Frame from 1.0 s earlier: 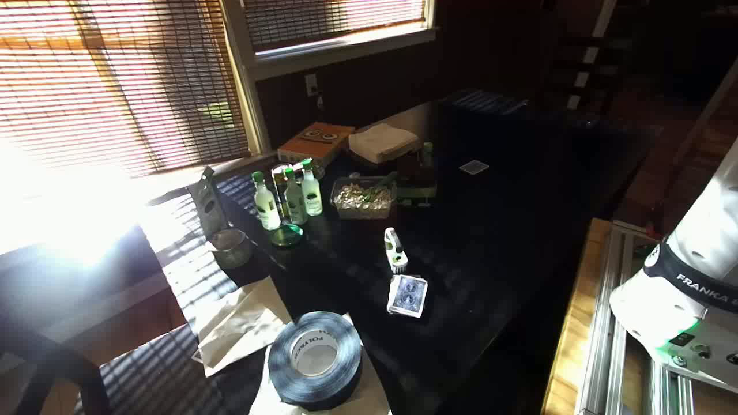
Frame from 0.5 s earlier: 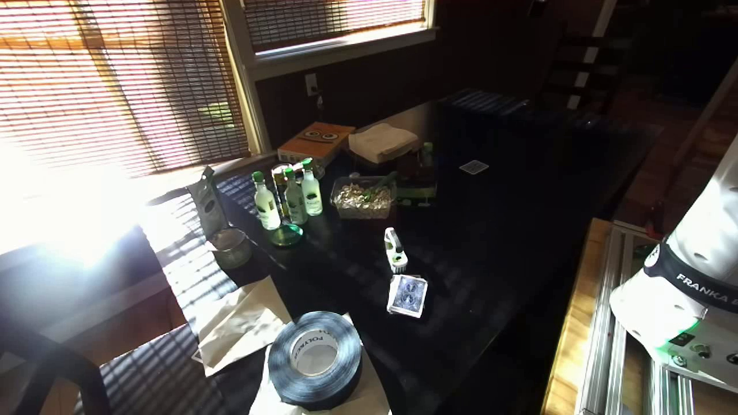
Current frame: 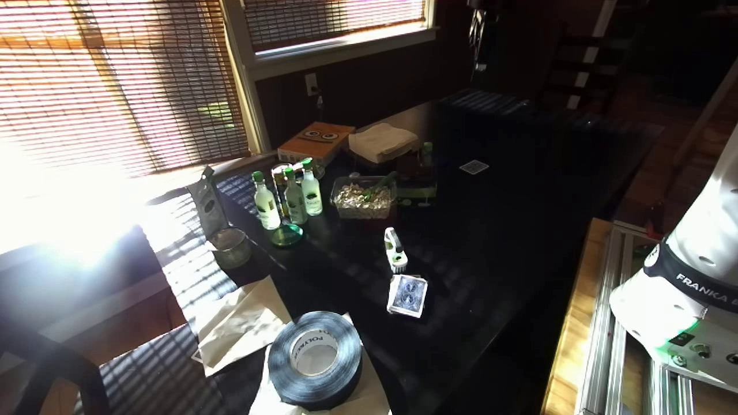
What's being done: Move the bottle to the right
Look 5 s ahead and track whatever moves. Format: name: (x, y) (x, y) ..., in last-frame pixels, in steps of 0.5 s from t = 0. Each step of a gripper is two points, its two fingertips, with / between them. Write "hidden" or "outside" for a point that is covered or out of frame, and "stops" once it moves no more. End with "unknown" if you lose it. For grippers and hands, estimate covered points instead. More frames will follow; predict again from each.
small bottle with green cap: (426, 168) (426, 168) (426, 168) (426, 168) (426, 168) (425, 168) (424, 167) (428, 151) (424, 118) (409, 101) (382, 118)
green cardboard bottle carrier: (416, 183) (416, 183) (416, 183) (416, 183) (416, 183) (417, 183) (421, 180) (424, 177) (437, 172) stops
gripper: (473, 63)/(476, 79) (466, 117)/(463, 130) (459, 119)/(455, 133) (434, 132)/(431, 150) (433, 137)/(432, 155) (430, 146)/(428, 159) (427, 150)/(427, 155) (430, 134)/(429, 138) (431, 94)/(429, 98) (416, 74)/(414, 78) (383, 99)/(381, 103)

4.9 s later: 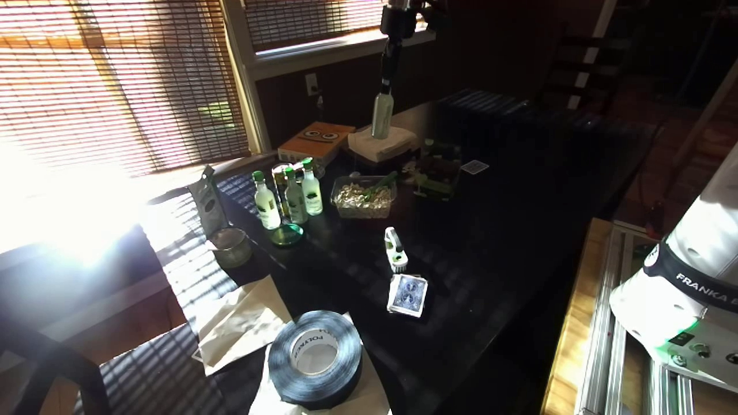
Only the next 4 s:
small bottle with green cap: (383, 114) (377, 128) (343, 141) (338, 147) (337, 154) (339, 165) (336, 160) (336, 166) (336, 167)
gripper: (387, 91)/(386, 94) (384, 103)/(382, 107) (346, 118)/(344, 123) (339, 126)/(337, 132) (337, 132)/(334, 137) (342, 145)/(339, 150) (338, 138)/(334, 142) (339, 147)/(335, 152) (340, 137)/(330, 146)

